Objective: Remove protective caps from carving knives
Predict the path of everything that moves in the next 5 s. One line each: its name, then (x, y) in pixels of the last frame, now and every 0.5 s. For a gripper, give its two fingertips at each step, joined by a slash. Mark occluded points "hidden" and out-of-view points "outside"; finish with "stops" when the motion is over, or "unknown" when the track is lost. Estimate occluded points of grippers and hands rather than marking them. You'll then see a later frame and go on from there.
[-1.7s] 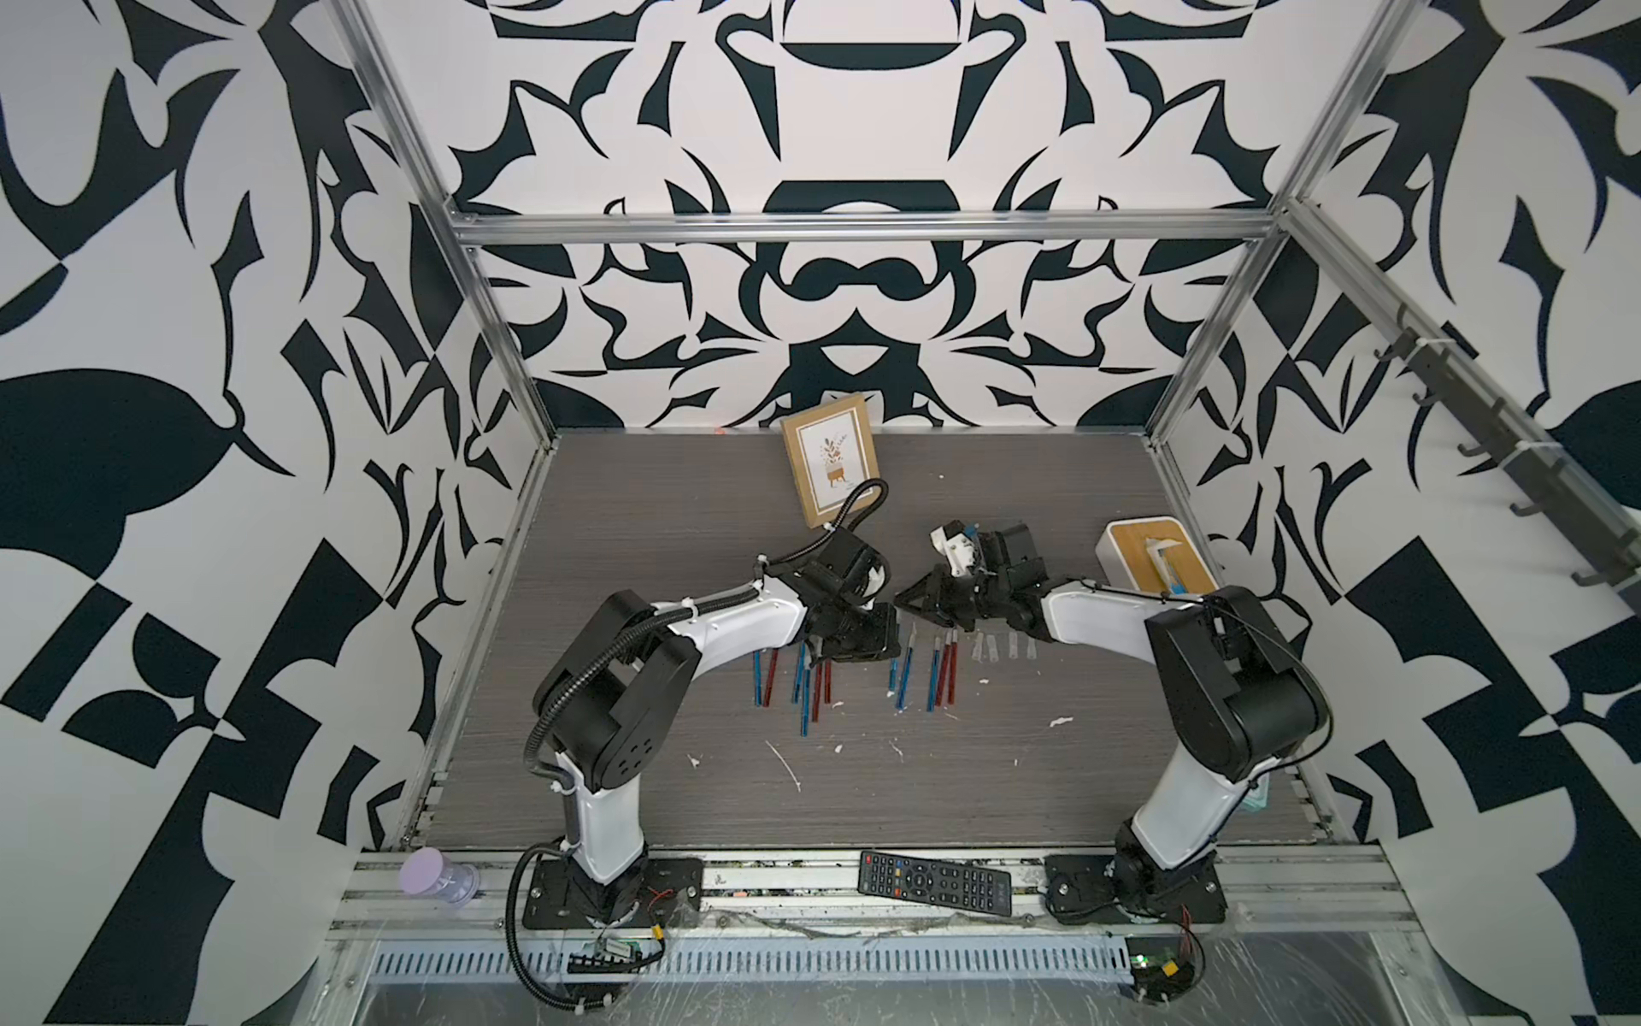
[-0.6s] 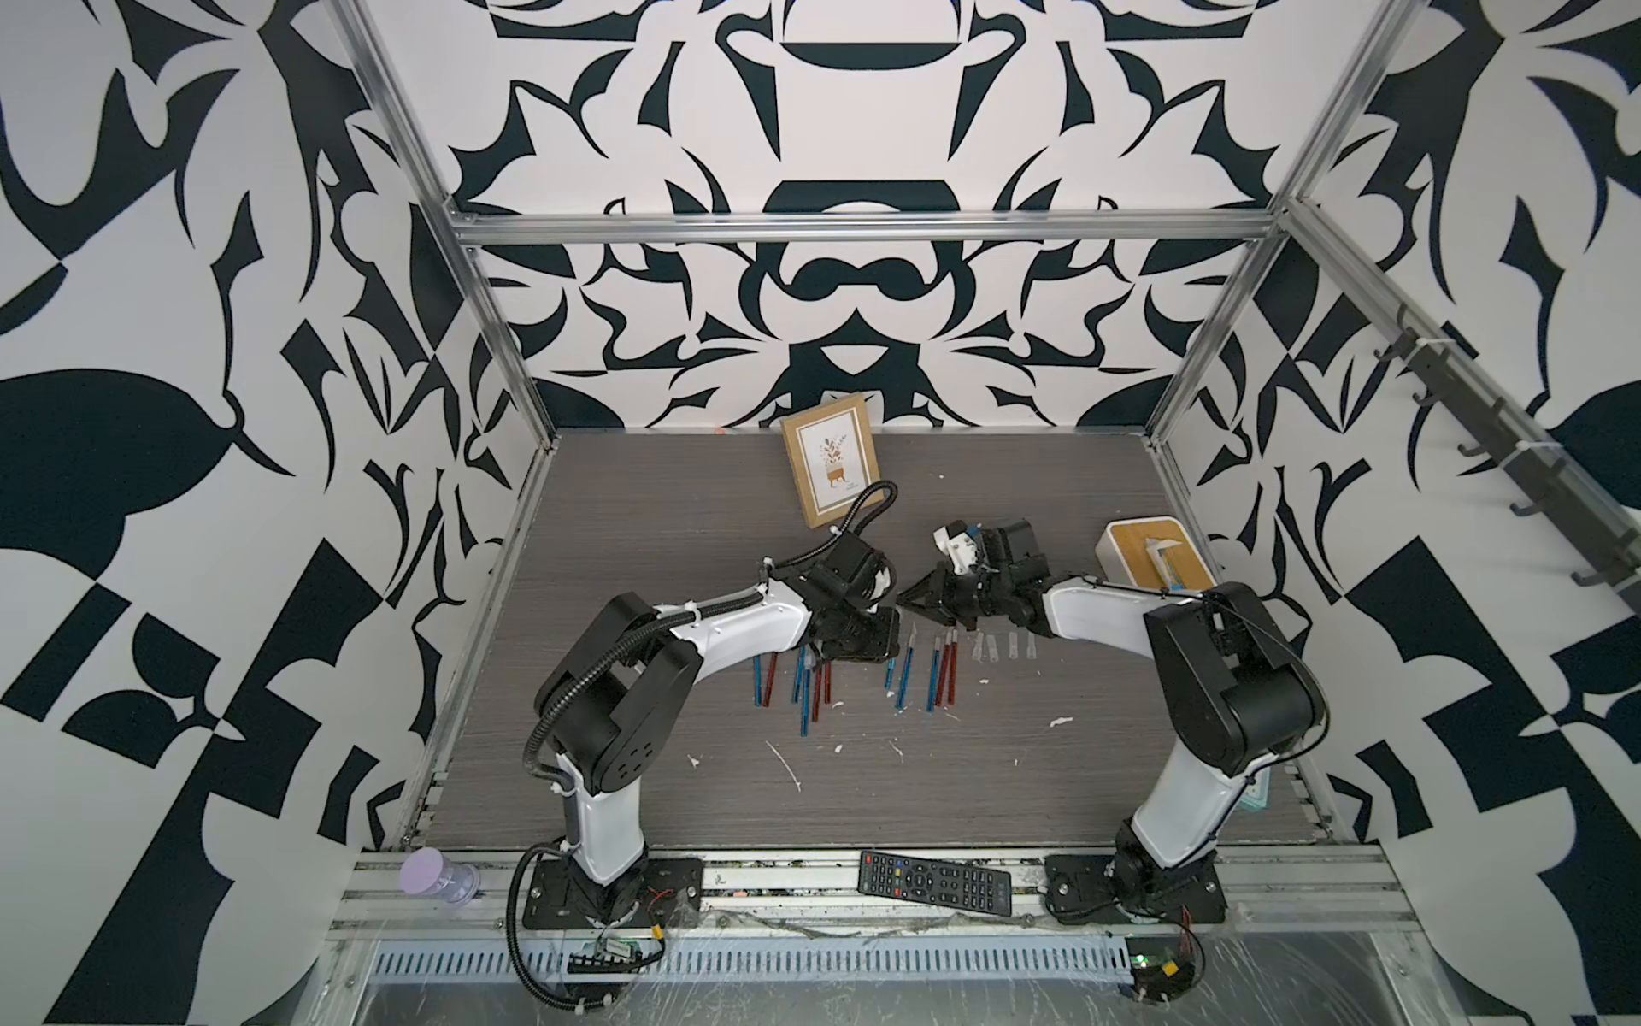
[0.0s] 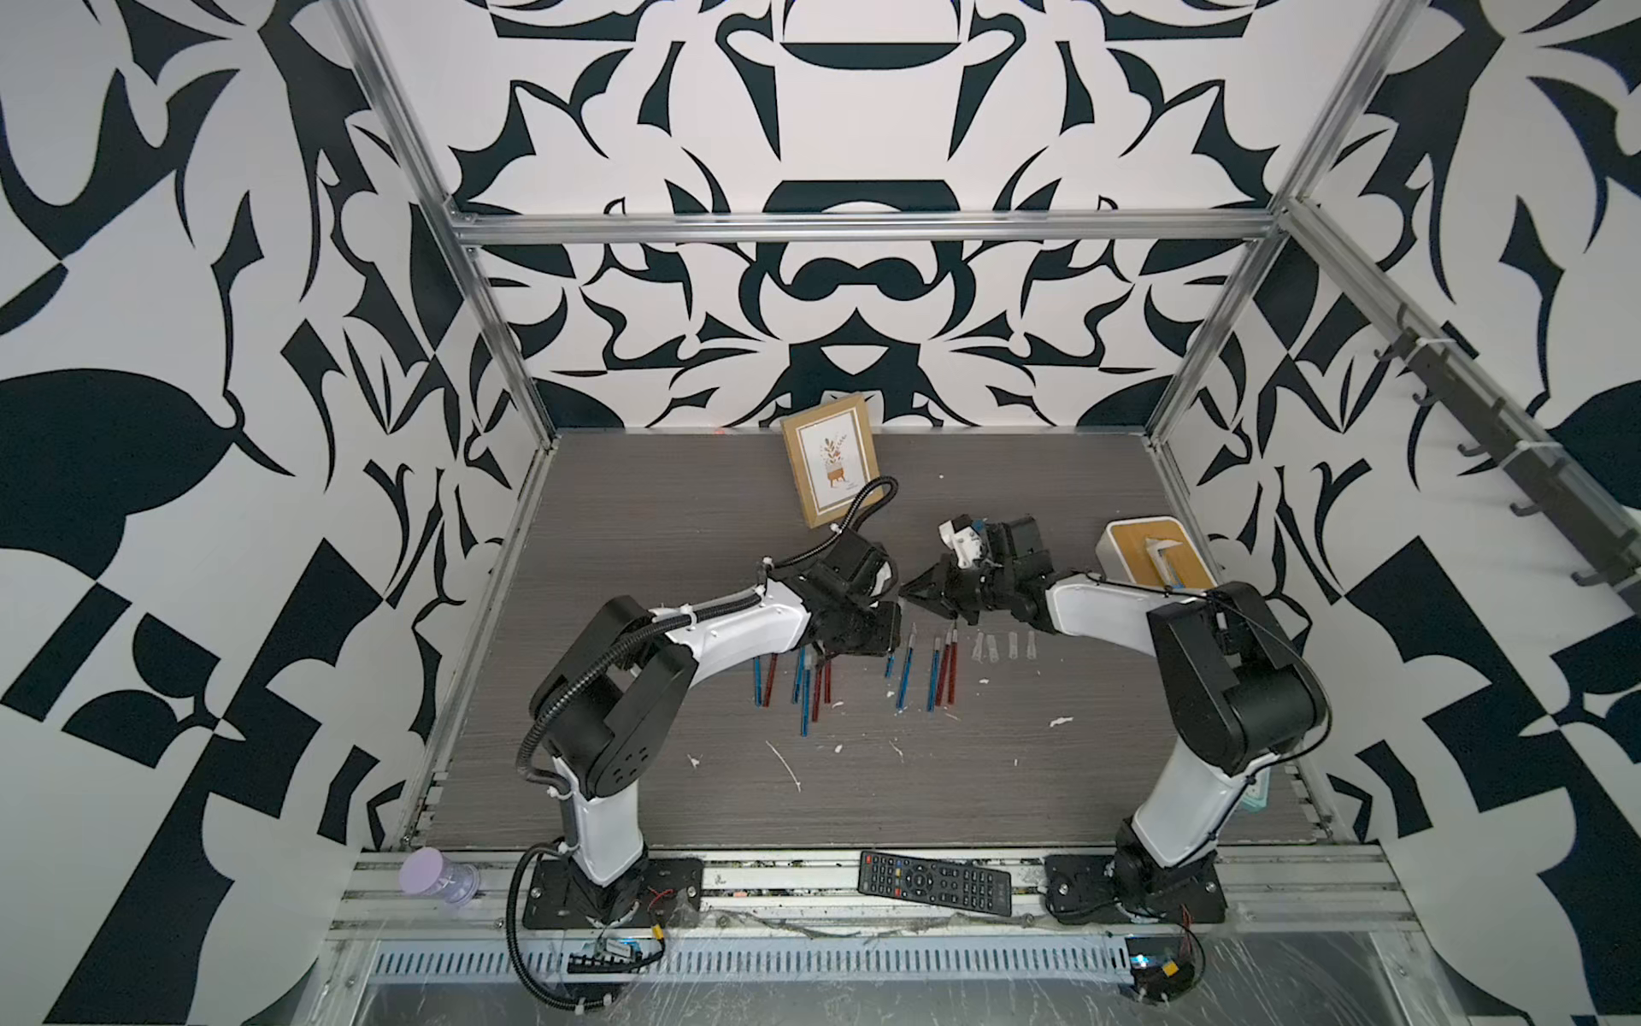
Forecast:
clear plastic cap: (900, 600) (931, 578) (963, 556) (1022, 589) (1050, 635) stops
robot's right gripper: (904, 590)/(907, 592) (923, 556)/(926, 558) (957, 540)/(959, 542) (1028, 576)/(1031, 578) (1055, 631)/(1059, 633) (1049, 645)/(1055, 647) (1047, 644)/(1058, 647) (1036, 622)/(1061, 630) (1009, 585)/(1068, 603) (1003, 590)/(1059, 609) (1001, 594)/(1057, 613)

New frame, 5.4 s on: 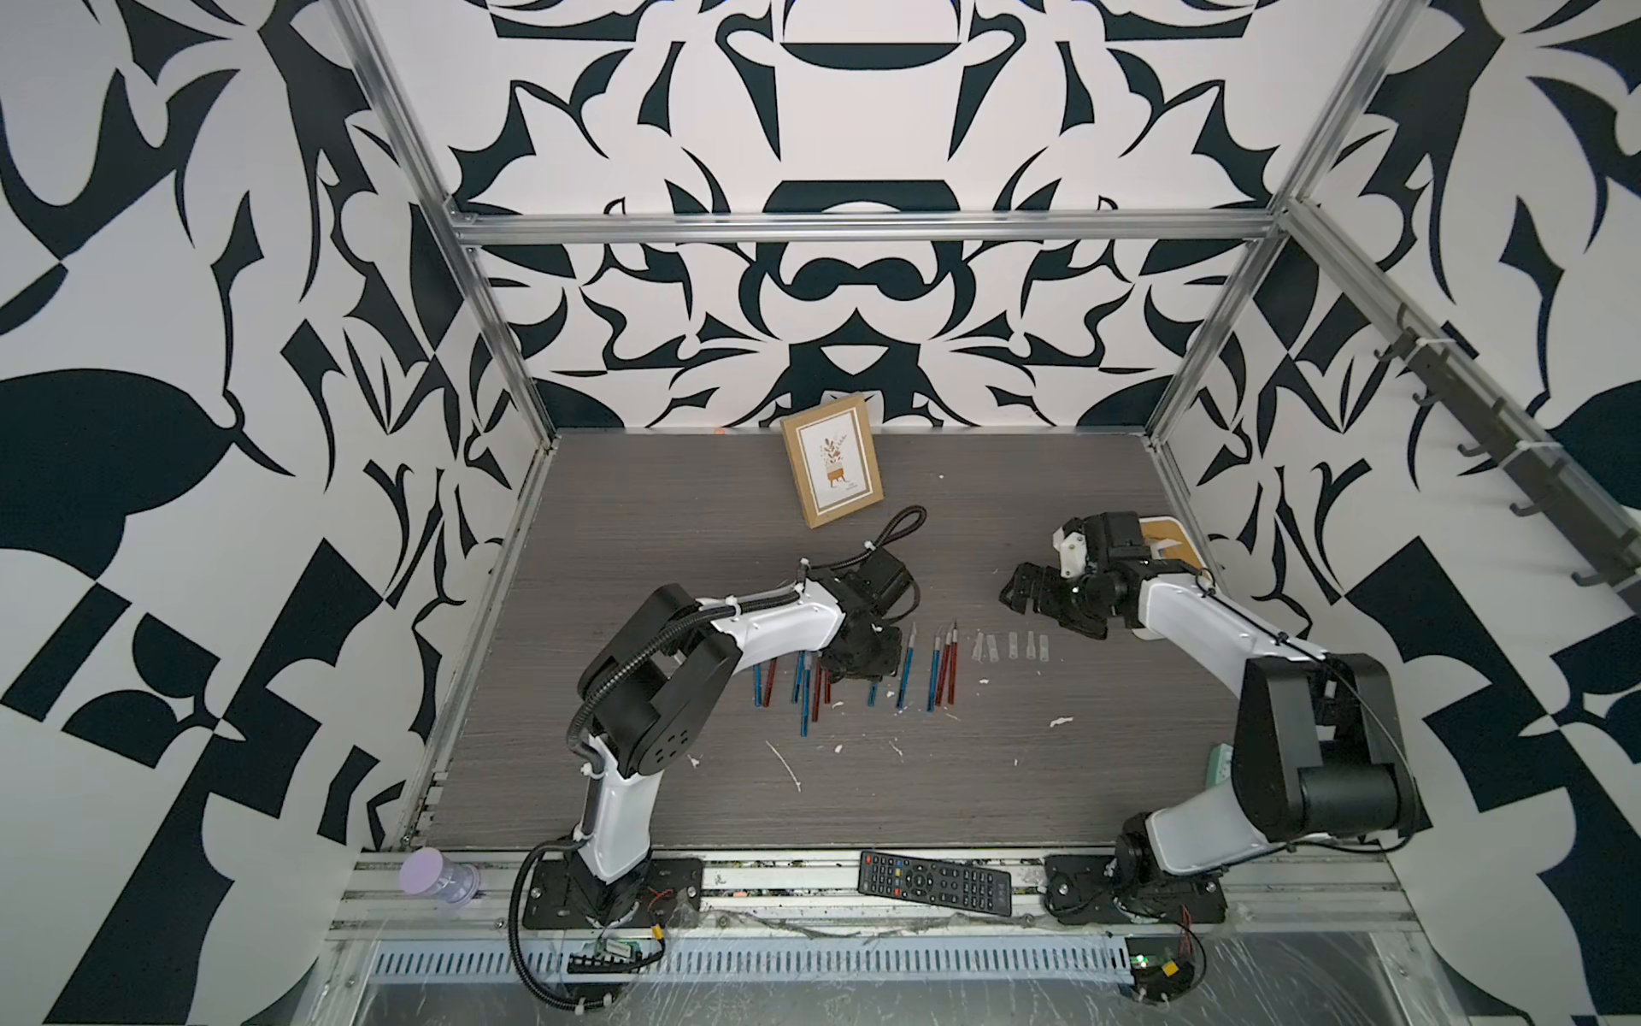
red carving knife: (828, 667) (828, 667) (828, 667) (828, 667) (828, 667) (828, 667) (828, 667) (830, 667) (837, 665) (852, 654) (875, 637)
robot's left gripper: (874, 672)/(882, 672) (870, 669)/(883, 671) (846, 658)/(903, 664) (827, 640)/(892, 649) (827, 655)/(858, 660) (828, 665)/(850, 669) (825, 668)/(847, 671) (823, 674)/(840, 677) (835, 672)/(840, 673) (850, 665)/(855, 665) (879, 646)/(883, 645)
robot's right gripper: (1003, 597)/(1057, 616) (1003, 597)/(1057, 617) (1001, 597)/(1054, 617) (992, 588)/(1046, 607) (989, 584)/(1039, 602) (988, 584)/(1037, 601) (989, 584)/(1037, 601) (989, 584)/(1036, 601) (988, 583)/(1035, 600) (978, 588)/(1019, 607) (926, 584)/(955, 599)

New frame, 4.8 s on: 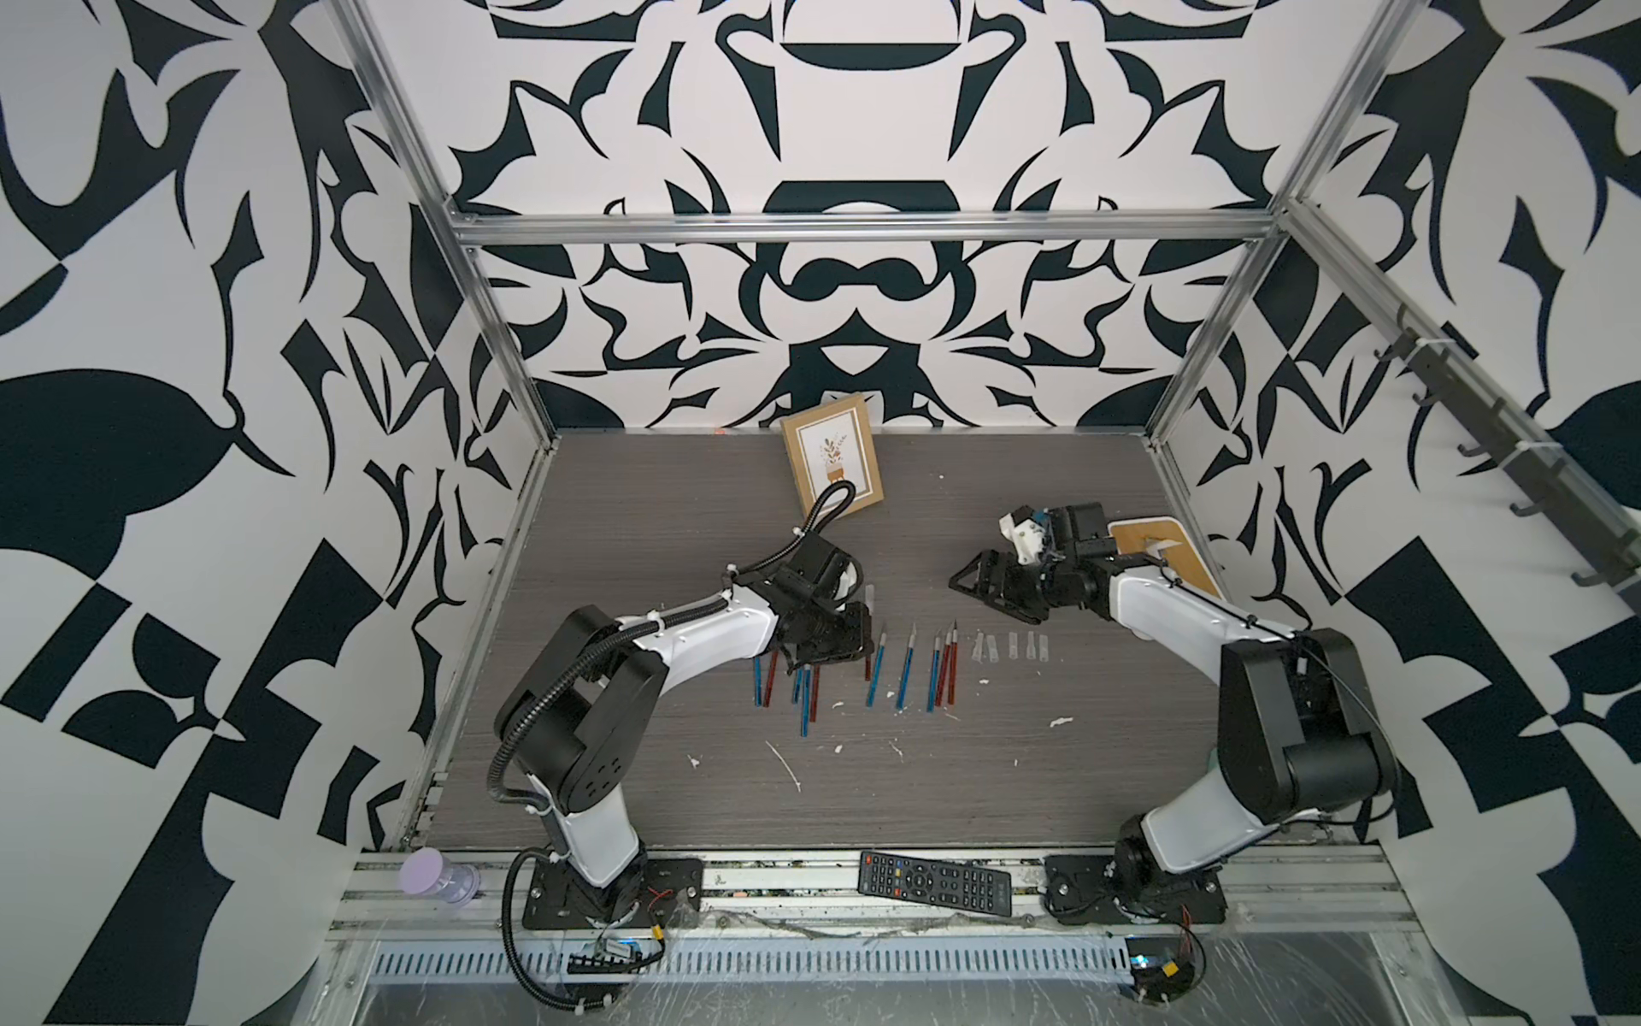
clear plastic cap: (869, 595) (885, 590) (882, 593) (881, 595) (878, 595) (884, 588) (900, 572) (946, 557) (992, 600) (985, 618) (987, 614)
robot's right gripper: (950, 583)/(984, 600) (904, 589)/(927, 600) (883, 583)/(901, 592) (875, 589)/(887, 595) (875, 588)/(878, 590) (880, 581)/(883, 583) (898, 561)/(900, 563) (944, 546)/(947, 548) (988, 589)/(993, 590) (982, 607)/(986, 609) (982, 604)/(990, 606)

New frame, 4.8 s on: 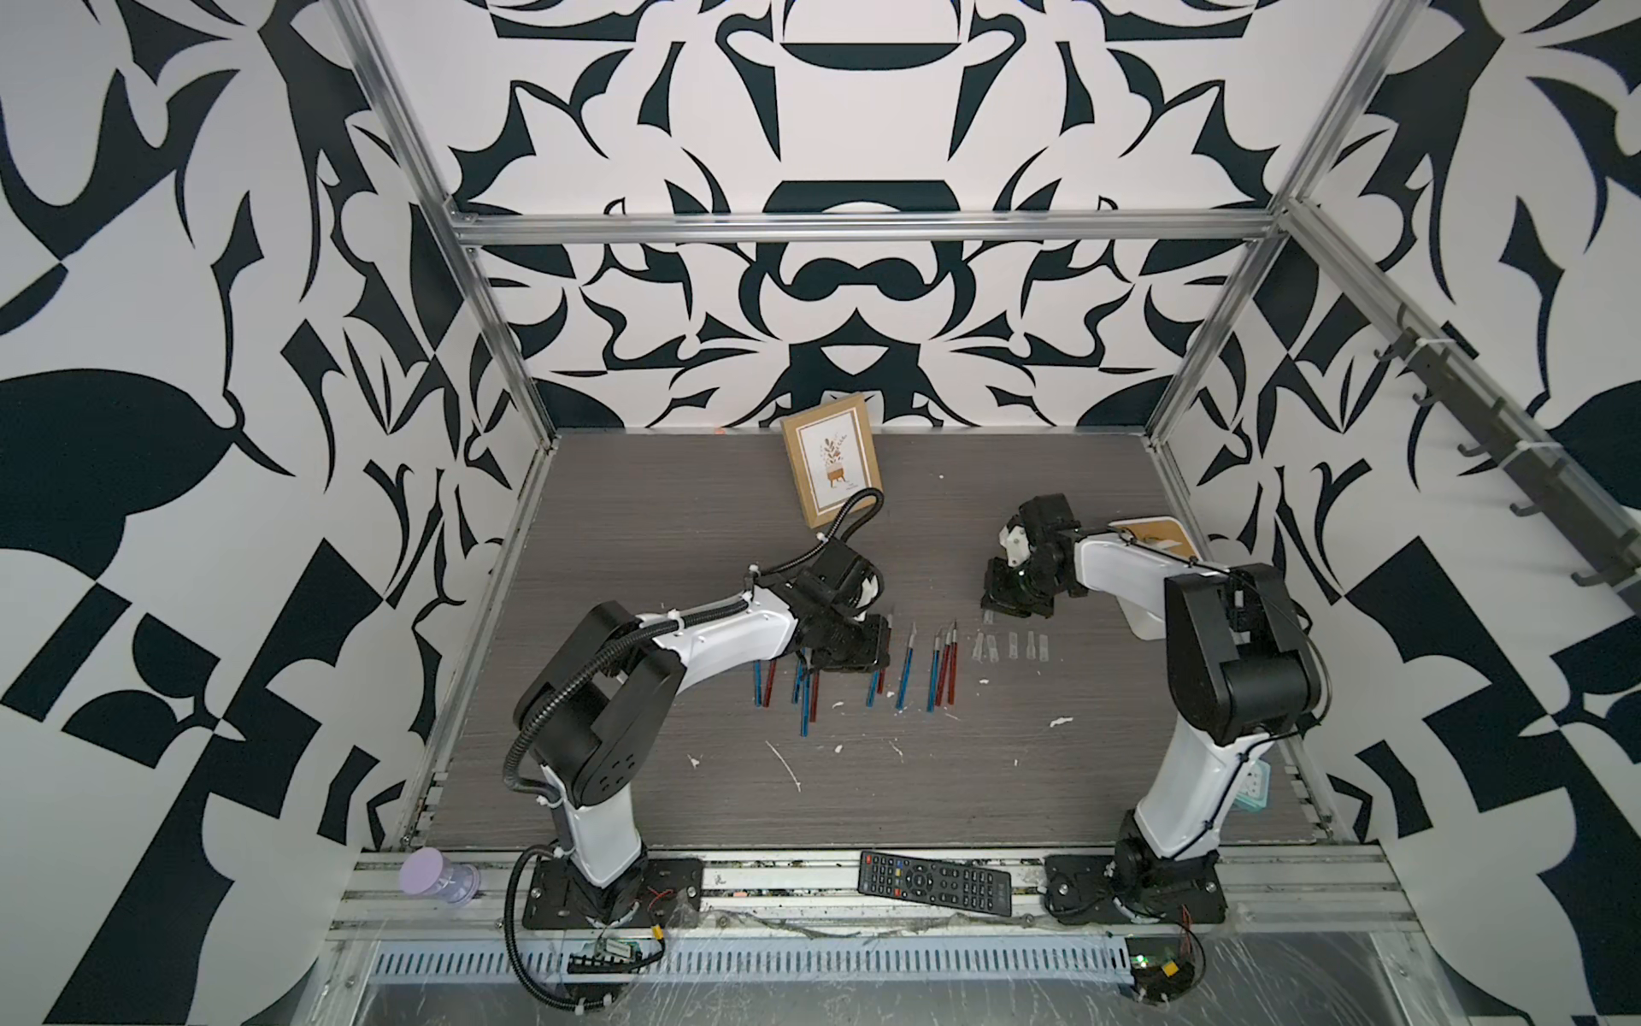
robot's left gripper: (883, 663)/(887, 663) (880, 663)/(884, 663) (875, 662)/(879, 662) (863, 655)/(867, 655) (862, 655)/(867, 655) (857, 664)/(861, 664) (852, 670)/(860, 671) (851, 668)/(867, 669) (825, 643)/(889, 649) (802, 645)/(846, 648) (809, 665)/(831, 668)
robot's right gripper: (982, 604)/(989, 606) (981, 602)/(990, 605) (978, 589)/(1005, 596) (972, 580)/(1028, 593) stops

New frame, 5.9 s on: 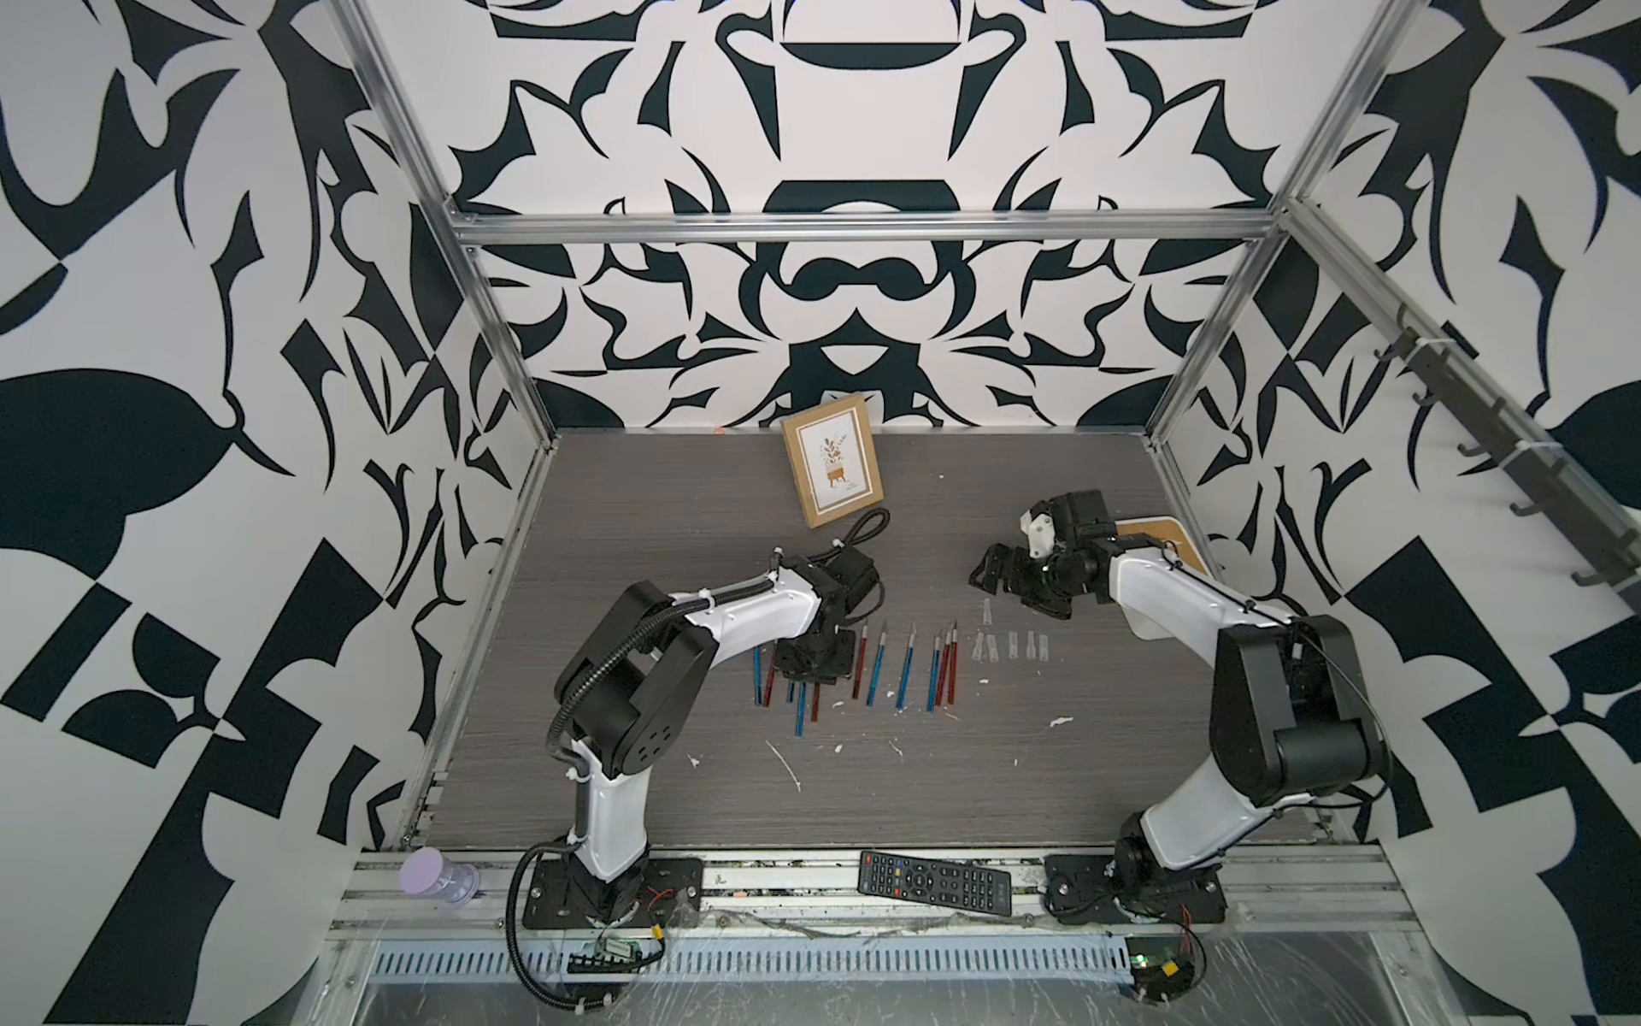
red carving knife: (818, 682) (823, 680) (844, 655) (864, 639) stops
robot's left gripper: (813, 678)/(825, 679) (819, 678)/(824, 679) (849, 643)/(853, 643) (872, 634)/(876, 634) stops
robot's right gripper: (971, 580)/(1021, 599) (971, 580)/(1020, 598) (949, 575)/(988, 589) (893, 579)/(920, 591) (867, 590)/(885, 599) (865, 586)/(874, 592) stops

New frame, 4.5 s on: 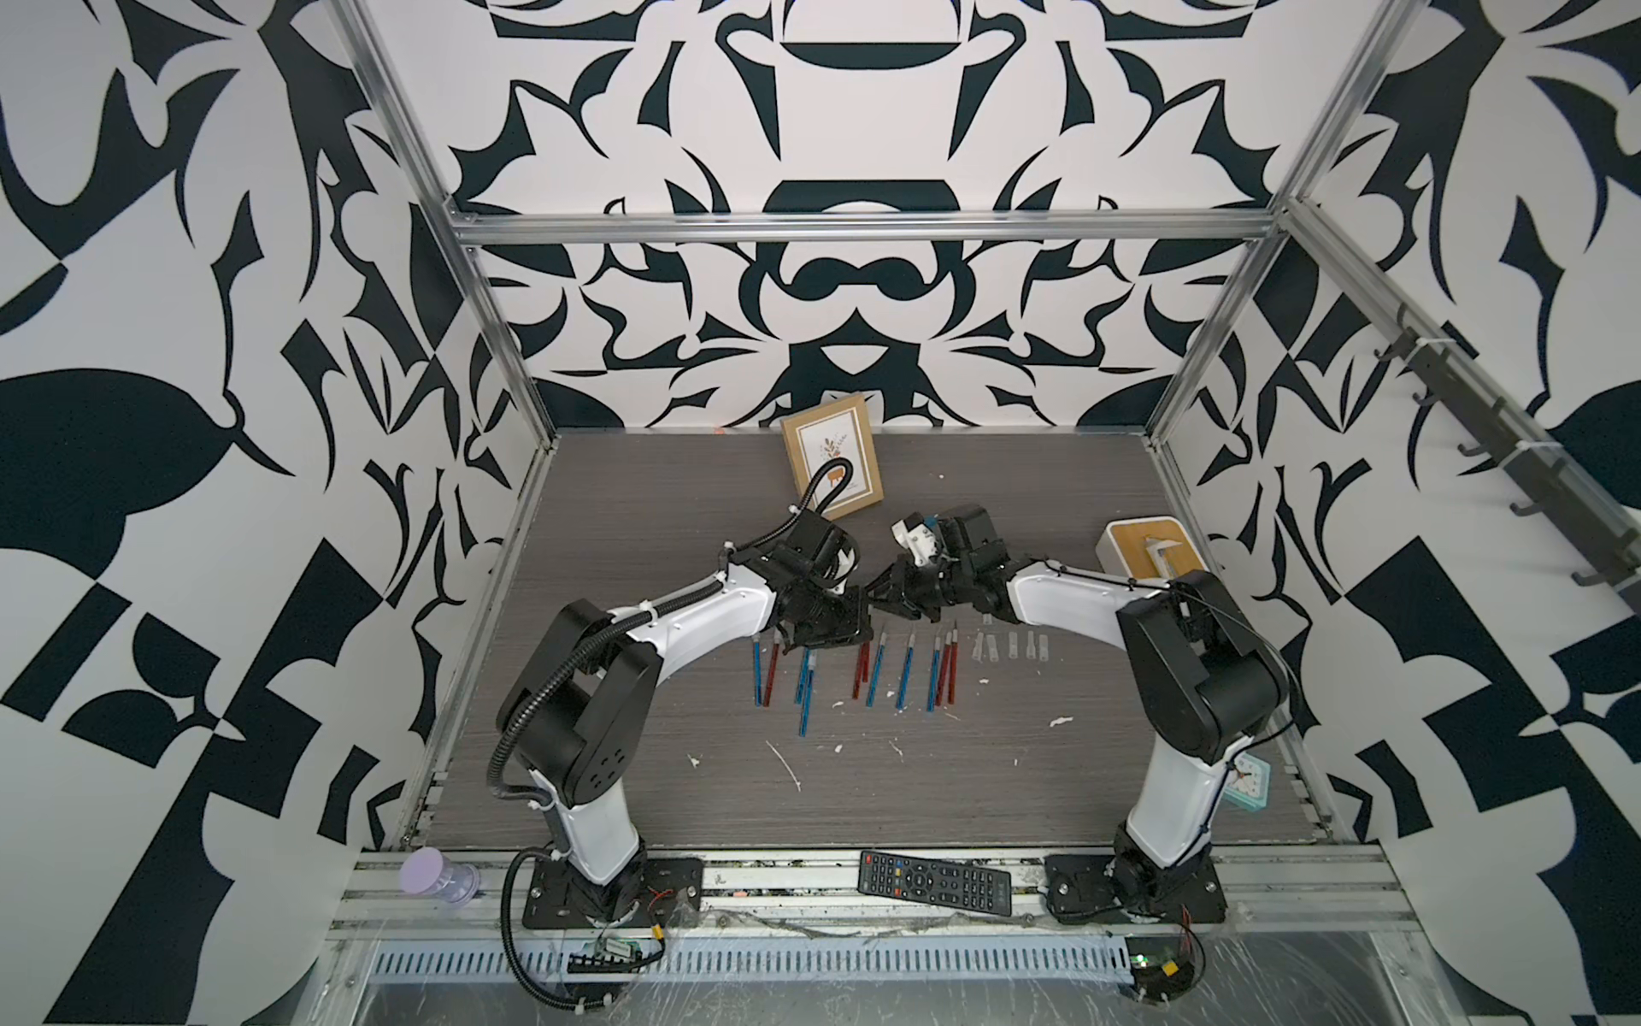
clear plastic cap: (864, 598) (868, 596) (901, 577) (955, 576) (1002, 601) stops
robot's right gripper: (859, 597)/(864, 600) (868, 588)/(873, 591) (892, 572)/(896, 576) (965, 553)/(970, 557) (1005, 598)/(1012, 600) (998, 604)/(1006, 606) (999, 608)/(1009, 611) (998, 608)/(1010, 610) (999, 599)/(1014, 602) (987, 571)/(1030, 581) (980, 569)/(1036, 583)

